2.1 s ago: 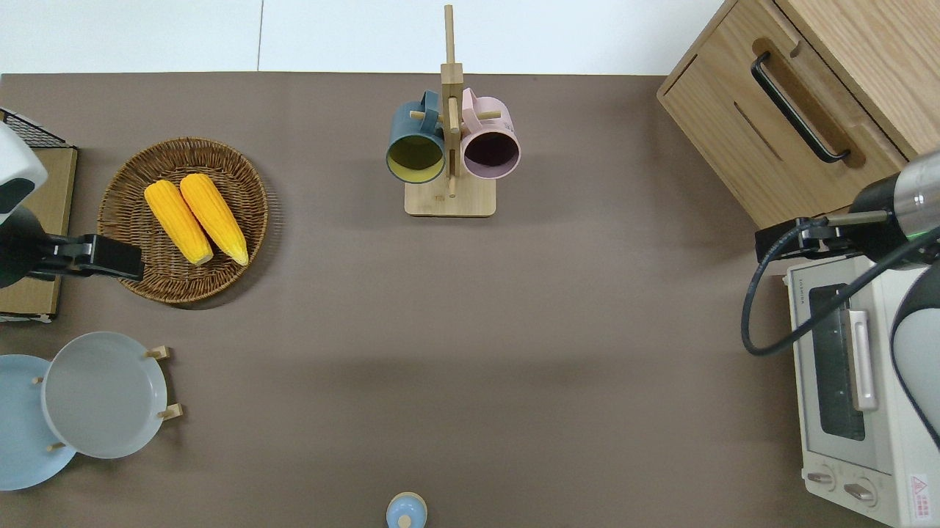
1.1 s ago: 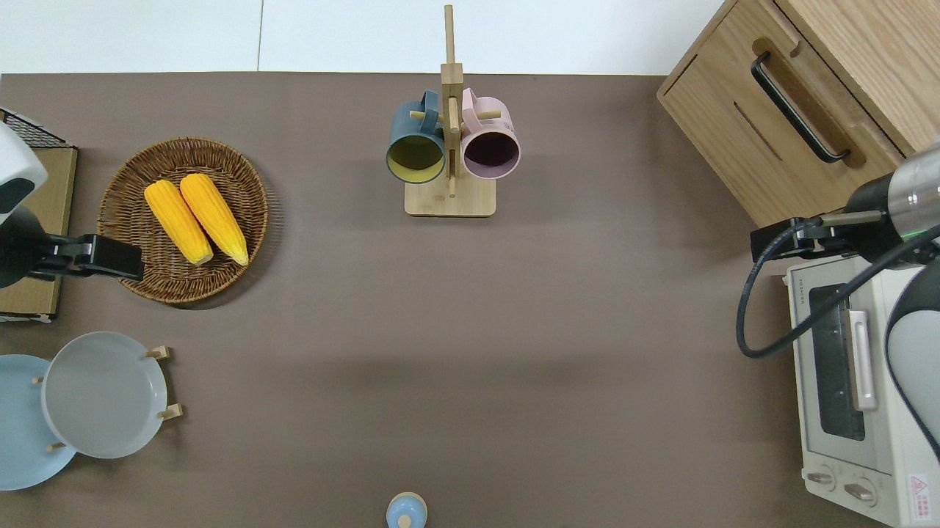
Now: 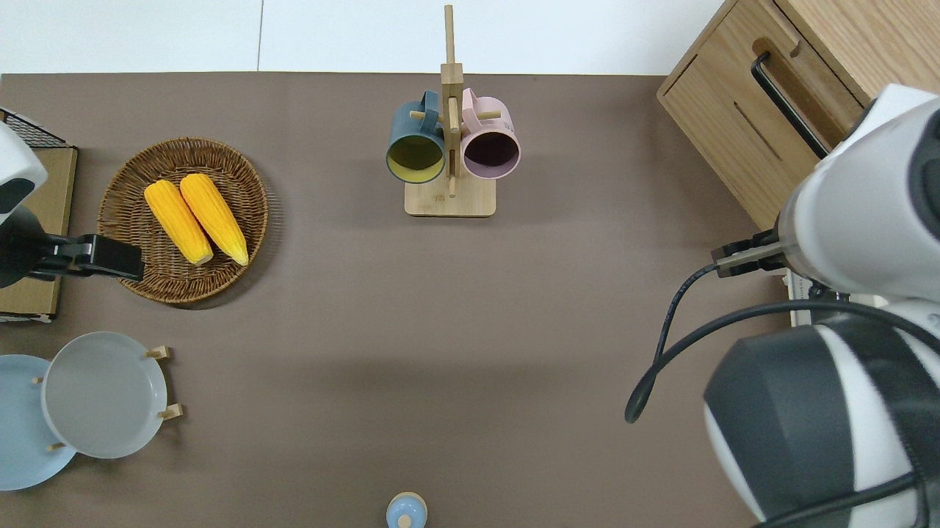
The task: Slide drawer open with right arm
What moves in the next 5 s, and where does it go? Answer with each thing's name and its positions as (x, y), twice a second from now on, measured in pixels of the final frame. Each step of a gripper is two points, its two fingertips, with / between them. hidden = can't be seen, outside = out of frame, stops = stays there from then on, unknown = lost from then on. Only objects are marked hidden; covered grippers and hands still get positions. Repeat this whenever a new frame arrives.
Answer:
wooden drawer with black handle: (865, 79) (865, 79) (865, 79) (865, 79) (865, 79) (865, 79) (865, 79) (863, 79) (857, 83) (822, 104) (800, 117)
small green packet: hidden hidden hidden hidden hidden hidden hidden hidden hidden (795, 139) (776, 152)
right gripper: (714, 257)/(720, 270) (758, 219)/(759, 231) (802, 181)/(798, 193) (797, 123)/(791, 133) (799, 100)/(793, 110) (798, 97)/(792, 108) (818, 85)/(812, 95) (803, 95)/(799, 104) (796, 99)/(792, 108) (754, 127)/(750, 135) (727, 144)/(723, 152)

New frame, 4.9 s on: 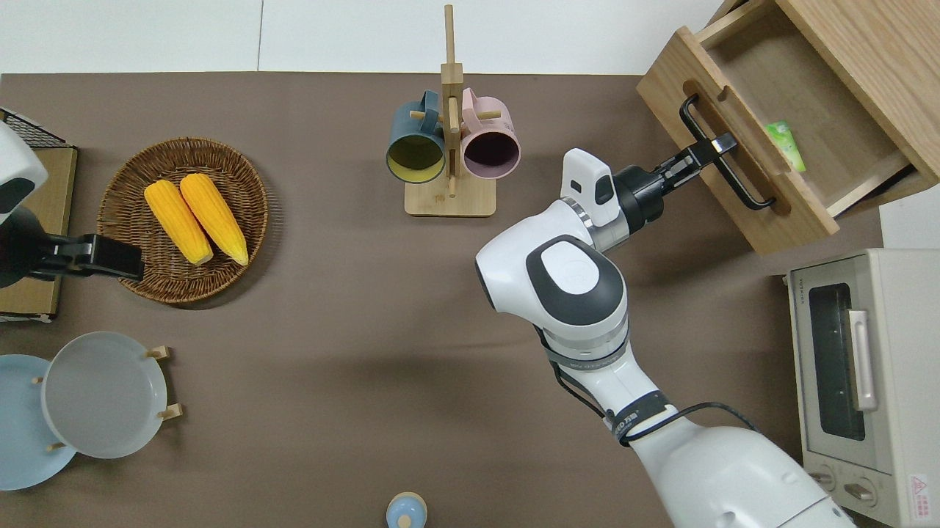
wooden drawer with black handle: (805, 114) (771, 136) (754, 147) (748, 151) (743, 158) stops
small green packet: (781, 148) (742, 173) (718, 188) (713, 193) (708, 202) (708, 202) (708, 202) (708, 202) (708, 202) hidden (708, 202)
right gripper: (733, 141)/(728, 148) (690, 167)/(686, 176) (667, 182)/(662, 191) (658, 185)/(654, 194) (646, 185)/(643, 194) (642, 186)/(639, 195) (633, 200)/(630, 210) (623, 215)/(621, 226) (614, 230)/(611, 242) (692, 234)/(691, 246) (727, 228)/(730, 241)

